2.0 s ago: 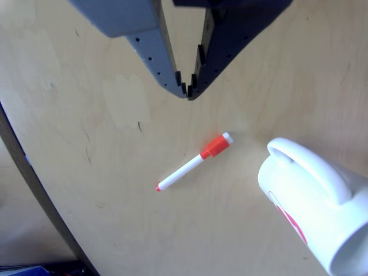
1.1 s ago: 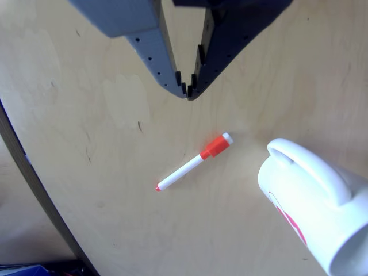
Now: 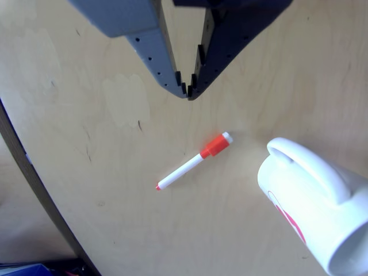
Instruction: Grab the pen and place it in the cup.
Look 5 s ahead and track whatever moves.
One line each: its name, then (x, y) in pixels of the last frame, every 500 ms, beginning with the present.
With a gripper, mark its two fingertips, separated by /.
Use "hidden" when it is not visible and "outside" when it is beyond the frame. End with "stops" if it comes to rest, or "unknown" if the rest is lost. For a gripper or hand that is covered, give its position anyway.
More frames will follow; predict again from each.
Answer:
white marker pen with red cap: (195, 161) (195, 160) (207, 146) (218, 131) (209, 98) (191, 79) (189, 87) (185, 85) (174, 84) (169, 88) (168, 91)
grey and black gripper: (186, 97)/(190, 99) (186, 97)/(190, 99) (185, 97)/(190, 99) (185, 98)/(190, 99) (154, 100)/(190, 99) (139, 101)/(190, 99) stops

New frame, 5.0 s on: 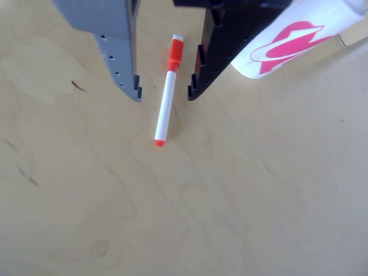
white marker pen with red cap: (168, 91) (169, 102) (171, 100) (165, 93) (166, 95) (170, 101) (174, 104) (177, 102) (181, 97) stops
grey and black gripper: (140, 101)/(190, 99) (140, 101)/(190, 99) (141, 101)/(190, 99) (142, 101)/(190, 99) (142, 101)/(190, 99) (142, 101)/(190, 99) (143, 101)/(190, 99) (152, 101)/(190, 99) (168, 100)/(190, 99) (175, 99)/(190, 99) (175, 99)/(190, 99)

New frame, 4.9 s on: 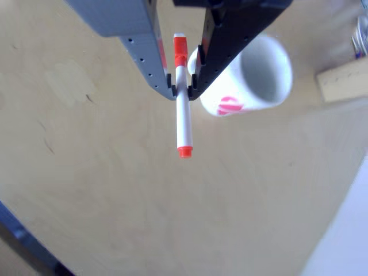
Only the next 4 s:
white marker pen with red cap: (182, 95) (182, 95) (182, 95) (182, 95) (182, 95) (182, 95) (178, 80) (170, 54) (164, 33)
grey and black gripper: (175, 99)/(190, 99) (175, 99)/(190, 99) (175, 99)/(190, 99) (175, 99)/(190, 99) (175, 99)/(190, 99) (175, 99)/(190, 99) (171, 100)/(190, 99) (165, 101)/(190, 99) (160, 101)/(190, 99)

